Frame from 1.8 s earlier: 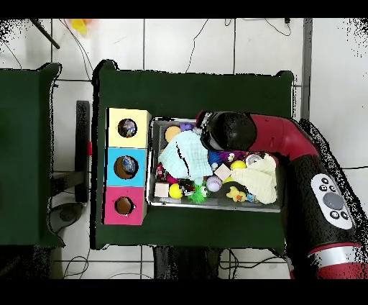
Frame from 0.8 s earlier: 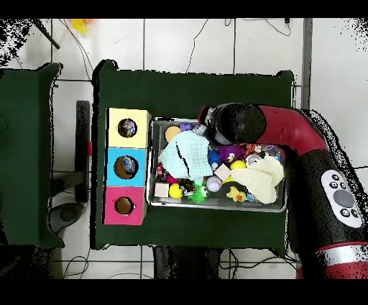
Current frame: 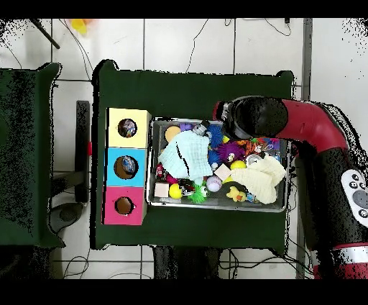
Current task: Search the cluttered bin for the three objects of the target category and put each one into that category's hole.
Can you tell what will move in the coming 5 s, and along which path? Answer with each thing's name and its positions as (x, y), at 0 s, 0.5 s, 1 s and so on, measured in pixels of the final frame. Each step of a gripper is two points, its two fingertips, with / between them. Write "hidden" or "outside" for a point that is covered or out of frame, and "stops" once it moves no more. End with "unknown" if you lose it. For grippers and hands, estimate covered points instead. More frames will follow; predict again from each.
gripper: (222, 111)/(233, 114) (240, 118)/(251, 121) (239, 125)/(249, 128) (234, 128)/(245, 130) (230, 124)/(241, 127) (229, 123)/(239, 126) (230, 122)/(240, 124) (240, 122)/(250, 125) (246, 120)/(256, 122) (241, 119)/(251, 121) (240, 119)/(251, 121)

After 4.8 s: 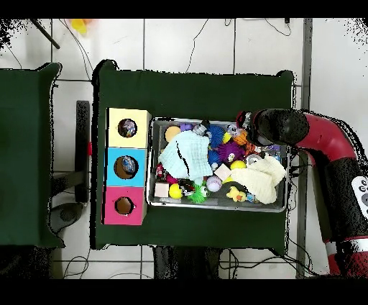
small grey plush animal: (235, 131) (235, 131) (235, 131) (235, 131) hidden hidden hidden hidden (244, 133) (246, 133) hidden
gripper: (241, 119)/(251, 121) (240, 119)/(250, 121) (239, 117)/(249, 119) (232, 118)/(243, 119) (224, 126)/(235, 127) (224, 127)/(235, 128) (228, 127)/(238, 129) (238, 126)/(248, 127) (245, 127)/(256, 129) (245, 124)/(256, 126) (241, 125)/(241, 125)

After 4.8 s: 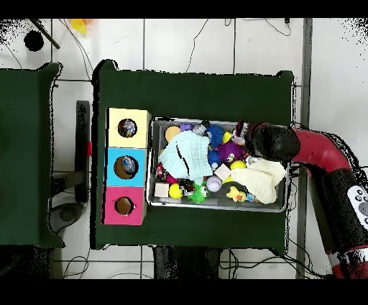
gripper: (245, 124)/(247, 125) (237, 127)/(237, 127) (232, 128)/(242, 129) (231, 130)/(242, 130) (235, 134)/(246, 135) (236, 137)/(247, 138) (233, 140)/(245, 141) (233, 143)/(244, 144) (240, 143)/(250, 144) (246, 141)/(257, 143) (248, 138)/(258, 140)

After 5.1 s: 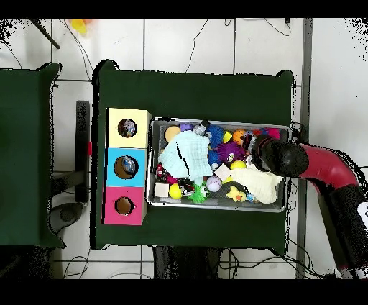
gripper: (247, 137)/(258, 139) (249, 132)/(259, 134) (249, 130)/(256, 131) (254, 132)/(254, 132) (254, 133)/(254, 133) (254, 134)/(254, 134) (252, 135)/(252, 135) (246, 138)/(246, 138) (237, 140)/(237, 140) (224, 141)/(225, 141) (206, 144)/(206, 144)

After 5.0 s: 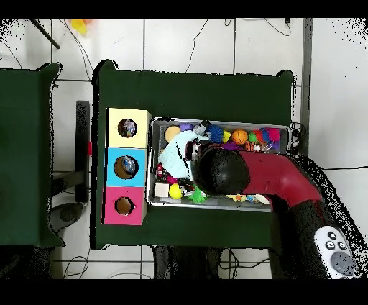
small grey plush animal: hidden hidden hidden hidden hidden hidden hidden hidden (128, 161) (128, 154) (125, 150)
gripper: (206, 144)/(206, 144) (190, 150)/(190, 150) (183, 157)/(183, 157) (173, 161)/(173, 161) (160, 166)/(160, 166) (152, 173)/(152, 173) (146, 176)/(146, 176) (137, 174)/(137, 174) (133, 166)/(133, 166) (137, 161)/(137, 161) (141, 162)/(141, 162)

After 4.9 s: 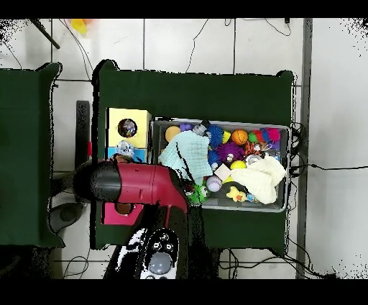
gripper: (140, 162)/(140, 162) (141, 162)/(141, 162) (140, 157)/(141, 158) (133, 148)/(145, 152) (131, 139)/(143, 144) (131, 131)/(143, 135) (132, 133)/(144, 137) (128, 137)/(139, 141) (125, 141)/(136, 145) (127, 140)/(139, 143) (137, 137)/(149, 141)

